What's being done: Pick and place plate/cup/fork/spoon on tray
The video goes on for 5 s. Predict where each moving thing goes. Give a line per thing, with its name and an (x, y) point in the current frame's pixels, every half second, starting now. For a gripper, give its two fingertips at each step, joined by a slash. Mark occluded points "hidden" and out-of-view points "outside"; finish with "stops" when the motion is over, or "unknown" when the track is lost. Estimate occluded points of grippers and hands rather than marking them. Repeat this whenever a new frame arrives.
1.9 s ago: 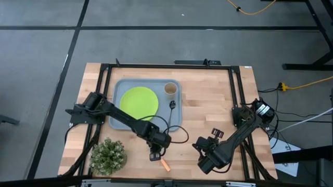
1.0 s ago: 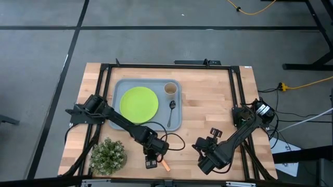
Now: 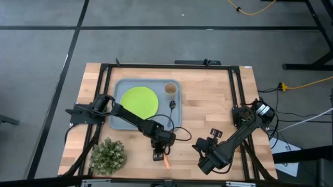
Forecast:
fork with orange handle: (164, 153) (169, 151) (170, 150) (173, 150) (174, 150) hidden hidden (179, 146) stops
robot's left gripper: (161, 151)/(161, 154) (170, 149)/(170, 152) (164, 160)/(164, 163) (173, 158)/(173, 161) (171, 162)/(171, 165) (175, 164)/(175, 167) (181, 156)/(181, 158) (170, 160)/(170, 162) (137, 129)/(136, 132) (129, 109)/(129, 112) (133, 108)/(133, 111)
robot's right gripper: (206, 144)/(207, 142) (206, 144)/(207, 142) (206, 144)/(207, 142) (206, 145)/(207, 143) (207, 145)/(207, 143) (208, 146)/(209, 144) (209, 147)/(210, 145) (209, 148)/(209, 146) (201, 151)/(202, 149) (200, 146)/(201, 144) (199, 143)/(199, 141)

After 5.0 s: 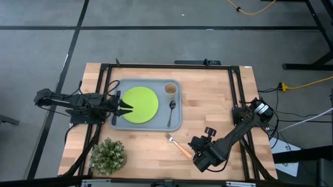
robot's right gripper: (199, 143)/(199, 141) (197, 140)/(198, 138) (196, 138)/(197, 136) (195, 138)/(196, 136) (194, 139)/(194, 137) (190, 141)/(191, 139) (185, 140)/(186, 138) (185, 143)/(186, 141) (186, 147)/(187, 146) (181, 151)/(185, 147) (180, 153)/(184, 148)

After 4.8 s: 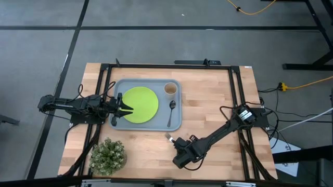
fork with orange handle: (178, 146) (177, 146) (175, 145) (171, 137) (164, 119) (162, 114) stops
robot's right gripper: (180, 153)/(183, 148) (182, 151)/(184, 149) (178, 153)/(179, 151) (171, 139)/(173, 138) (164, 122)/(166, 122) (162, 117)/(164, 117) (162, 116)/(164, 116) (162, 116)/(164, 116) stops

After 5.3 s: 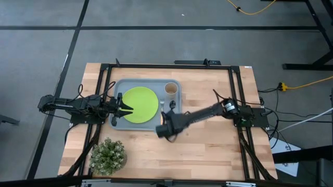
robot's right gripper: (176, 124)/(178, 122) (182, 133)/(184, 130) (180, 117)/(181, 114) (183, 117)/(184, 114) (178, 122)/(179, 119) (177, 125)/(177, 122) (178, 119)/(178, 116) (177, 115)/(177, 112) (176, 111)/(176, 108) (176, 109)/(177, 107) (176, 106)/(177, 103)

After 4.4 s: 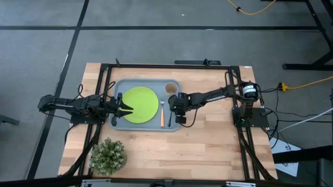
robot's right gripper: (176, 111)/(177, 108) (177, 106)/(177, 104) (175, 106)/(175, 103) (174, 106)/(175, 103) (176, 106)/(176, 103) (178, 115)/(179, 112) (195, 122)/(195, 120) (204, 121)/(203, 118) (209, 120)/(208, 117) (212, 117)/(211, 114) (212, 118)/(210, 115)

